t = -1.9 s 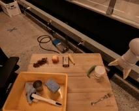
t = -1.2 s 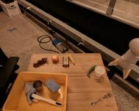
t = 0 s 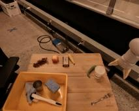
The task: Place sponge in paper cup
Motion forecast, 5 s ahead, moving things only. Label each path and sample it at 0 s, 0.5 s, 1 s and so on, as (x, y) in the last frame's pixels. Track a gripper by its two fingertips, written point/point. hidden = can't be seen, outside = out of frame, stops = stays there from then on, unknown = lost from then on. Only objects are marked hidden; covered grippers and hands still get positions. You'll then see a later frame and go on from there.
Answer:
robot's right gripper: (124, 78)/(109, 66) (123, 79)/(108, 67) (111, 81)/(94, 73) (98, 88)/(80, 85) (97, 90)/(78, 88) (90, 84)/(71, 85) (70, 81)/(51, 87) (60, 82)/(41, 91) (57, 78)/(39, 88) (52, 75)/(35, 85) (54, 78)/(38, 87)

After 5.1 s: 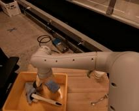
blue sponge: (52, 86) (53, 86) (53, 87) (52, 87) (52, 84) (57, 76) (70, 72) (76, 72) (81, 71) (94, 69) (96, 69)
robot's right gripper: (54, 79)/(38, 87) (61, 83)/(45, 90) (59, 85)/(43, 92) (54, 89)/(47, 91) (52, 86)/(50, 87) (56, 76)/(55, 77) (72, 73)/(71, 73) (75, 73)/(74, 73) (78, 71)/(77, 71) (93, 70)/(92, 70) (100, 70)/(99, 69)

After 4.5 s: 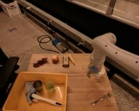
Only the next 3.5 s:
blue sponge: (94, 69) (96, 69) (98, 69) (99, 69) stops
robot's right gripper: (93, 70)/(92, 70) (100, 70)/(99, 69) (99, 70)/(98, 70) (99, 70)/(98, 69) (101, 71)/(99, 70) (103, 74)/(93, 69) (103, 75)/(92, 69) (105, 74)/(94, 68)

